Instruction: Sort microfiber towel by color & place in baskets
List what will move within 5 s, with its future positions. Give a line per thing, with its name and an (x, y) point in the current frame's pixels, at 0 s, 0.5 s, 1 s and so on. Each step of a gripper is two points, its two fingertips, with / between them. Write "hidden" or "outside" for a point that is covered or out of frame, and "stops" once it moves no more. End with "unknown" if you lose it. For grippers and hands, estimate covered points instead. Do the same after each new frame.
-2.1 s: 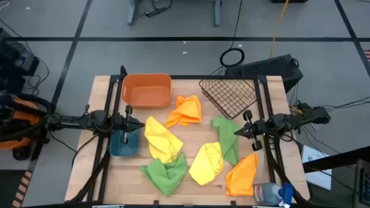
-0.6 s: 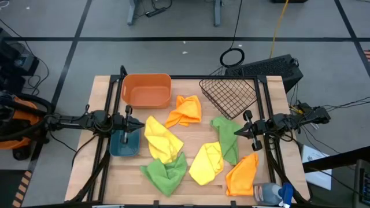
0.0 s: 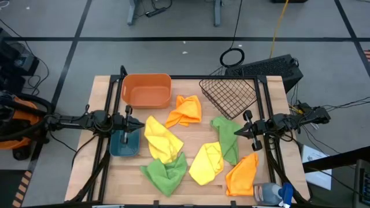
robot's left gripper: (145, 125)/(145, 126) (145, 125)/(145, 126) (145, 125)/(145, 126) (145, 125)/(145, 126) (145, 125)/(145, 126) (144, 124)/(144, 125) (141, 115)/(141, 116) (139, 111)/(139, 112) (148, 126)/(148, 128) (163, 142)/(162, 144) (172, 152)/(171, 154)
robot's right gripper: (234, 134)/(234, 134) (234, 133)/(234, 133) (237, 125)/(237, 125) (244, 110)/(244, 110) (241, 106)/(241, 106) (225, 120)/(225, 120) (215, 133)/(215, 133) (207, 144)/(207, 144) (205, 148)/(205, 148) (206, 153)/(206, 153) (210, 165)/(211, 161)

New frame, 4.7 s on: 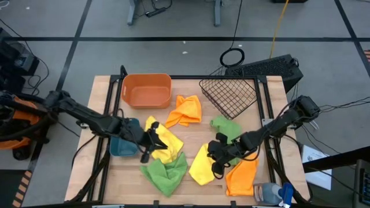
yellow microfiber towel: (206, 164) (206, 164) (206, 163) (206, 163) (204, 162) (200, 157) (197, 150) (194, 150) (190, 152) stops
robot's left gripper: (168, 147)/(168, 149) (173, 150)/(172, 155) (174, 148)/(172, 157) (174, 148)/(172, 157) (175, 148)/(173, 157) (176, 148)/(174, 158) (186, 149)/(184, 159) (179, 151)/(176, 161) (179, 151)/(177, 163) (187, 141)/(185, 159) (186, 151)/(185, 157)
robot's right gripper: (208, 157)/(208, 156) (211, 169)/(212, 161) (212, 173)/(214, 160) (209, 175)/(210, 162) (209, 172)/(211, 162) (210, 167)/(210, 166) (205, 151)/(205, 150) (203, 150)/(203, 149) (195, 153)/(195, 152) stops

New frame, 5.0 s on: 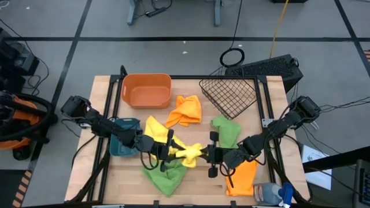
yellow microfiber towel: (190, 154) (188, 151) (185, 148) (183, 145) (177, 150) (177, 152) (182, 153) (183, 157) (183, 156) (183, 154) (177, 145)
robot's left gripper: (186, 151)/(185, 157) (184, 149)/(184, 149) (179, 146)/(179, 147) (180, 146)/(180, 147) (179, 152)/(179, 153) (181, 153)/(180, 156) (177, 141)/(177, 155) (183, 144)/(181, 158) (183, 153)/(182, 155) (182, 152)/(181, 153) (175, 143)/(175, 144)
robot's right gripper: (194, 153)/(195, 152) (195, 155)/(196, 145) (200, 161)/(204, 147) (187, 155)/(192, 141) (181, 158)/(183, 143) (181, 153)/(181, 151) (185, 152)/(185, 151) (186, 157)/(186, 156) (186, 158)/(186, 156) (189, 160)/(191, 150) (191, 160)/(193, 148)

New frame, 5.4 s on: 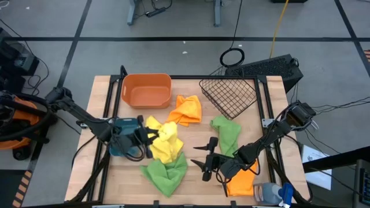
yellow microfiber towel: (166, 133) (160, 125) (157, 116) (154, 106) (150, 98) (146, 90) (144, 88) (144, 90) hidden hidden (140, 96)
robot's left gripper: (164, 130)/(164, 132) (159, 124)/(159, 126) (160, 125)/(160, 126) (154, 110)/(155, 111) (147, 94)/(148, 95) (139, 85)/(140, 86) (142, 88)/(143, 89) (140, 88)/(144, 91) (134, 89)/(142, 96) (133, 88)/(143, 98) (141, 101)/(148, 112)

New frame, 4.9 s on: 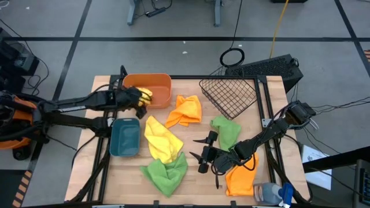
yellow microfiber towel: (162, 140) (162, 140) (162, 140) (163, 138) (163, 136) (170, 139) (175, 141) (179, 142) (182, 142) stops
robot's left gripper: (138, 96)/(146, 106) (154, 118)/(158, 132) (158, 128)/(162, 143) (158, 132)/(160, 148) (159, 132)/(161, 148) (161, 132)/(163, 148) (166, 134)/(167, 151) (165, 135)/(165, 151) (169, 138)/(169, 155) (178, 137)/(178, 154) (179, 142)/(178, 159)
robot's right gripper: (190, 151)/(193, 141) (186, 160)/(187, 149) (177, 160)/(177, 147) (166, 155)/(168, 144) (169, 147)/(169, 146) (172, 142)/(172, 142) (181, 143)/(181, 142) (184, 144)/(184, 144) (189, 145)/(189, 145) (190, 144)/(190, 144) (195, 138)/(195, 138)

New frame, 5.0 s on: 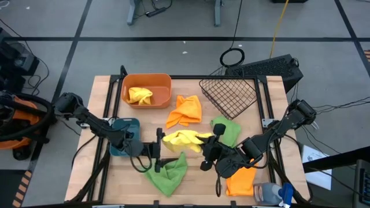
yellow microfiber towel: (184, 140) (184, 141) (185, 143) (185, 144) (184, 142) (183, 140) (180, 137) (176, 140) (178, 144) (179, 150) (177, 165)
robot's left gripper: (179, 142)/(178, 159) (177, 142)/(175, 158) (165, 139)/(165, 155) (170, 139)/(171, 156) (159, 145)/(158, 163) (167, 135)/(169, 153) (178, 137)/(179, 156) (178, 138)/(179, 155) (179, 149)/(179, 150) (179, 149)/(179, 150) (176, 168)/(175, 170)
robot's right gripper: (195, 138)/(195, 138) (193, 141)/(193, 140) (194, 146)/(194, 145) (192, 144)/(192, 143) (193, 143)/(194, 142) (189, 141)/(190, 140) (185, 139)/(185, 137) (181, 144)/(181, 142) (182, 151)/(182, 147) (193, 163)/(194, 153) (194, 157)/(197, 148)

